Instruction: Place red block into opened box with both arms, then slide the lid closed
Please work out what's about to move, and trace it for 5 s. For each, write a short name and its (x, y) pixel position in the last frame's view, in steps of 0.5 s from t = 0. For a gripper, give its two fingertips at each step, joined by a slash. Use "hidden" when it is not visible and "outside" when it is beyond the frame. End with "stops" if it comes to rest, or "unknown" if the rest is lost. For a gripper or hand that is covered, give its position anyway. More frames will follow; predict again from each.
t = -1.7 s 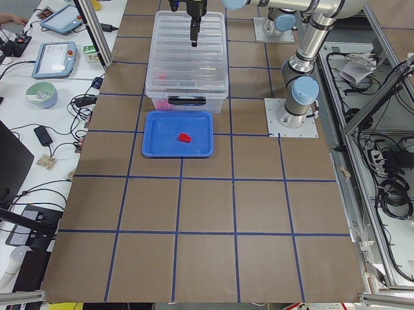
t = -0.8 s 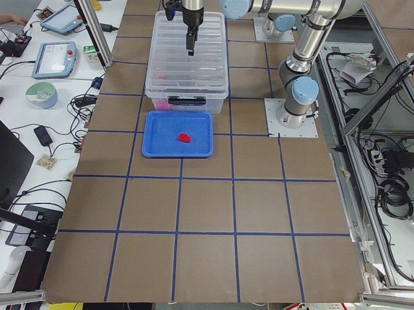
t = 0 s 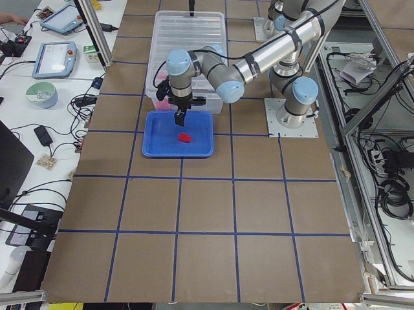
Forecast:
red block: (185, 138) (185, 138) (185, 138) (185, 134) (183, 119) (183, 105) (189, 92) (195, 79) (198, 86) (200, 89) (201, 92)
clear ribbed plastic lid: (188, 51) (188, 48) (189, 41) (190, 35) (190, 30) (190, 26) stops
robot's left gripper: (182, 130)/(189, 115) (185, 141)/(190, 125) (184, 144)/(189, 129) (184, 143)/(187, 133) (180, 136)/(183, 130) (181, 101)/(183, 95) (189, 77)/(190, 72) (194, 85)/(195, 80) (199, 93)/(199, 89) (200, 96)/(201, 91) (200, 100)/(201, 95)
robot's right gripper: (192, 17)/(192, 8) (192, 14)/(193, 4) (193, 10)/outside (193, 4)/outside outside outside outside outside outside outside outside

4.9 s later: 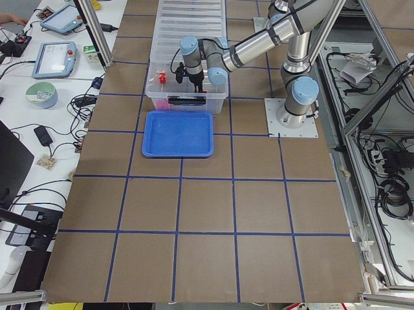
clear ribbed plastic lid: (190, 26) (190, 26) (190, 26) (190, 26) (190, 26) (190, 26) (190, 28) (190, 32) (189, 38) (189, 45) (188, 50)
robot's left gripper: (201, 99)/(201, 94) (198, 102)/(199, 95) (194, 93)/(195, 81) (191, 66)/(193, 53) (189, 46)/(191, 33) (192, 42)/(195, 29) stops
robot's right gripper: outside outside outside outside outside outside outside (200, 1)/outside (200, 7)/outside (200, 11)/(199, 4) (199, 15)/(197, 7)

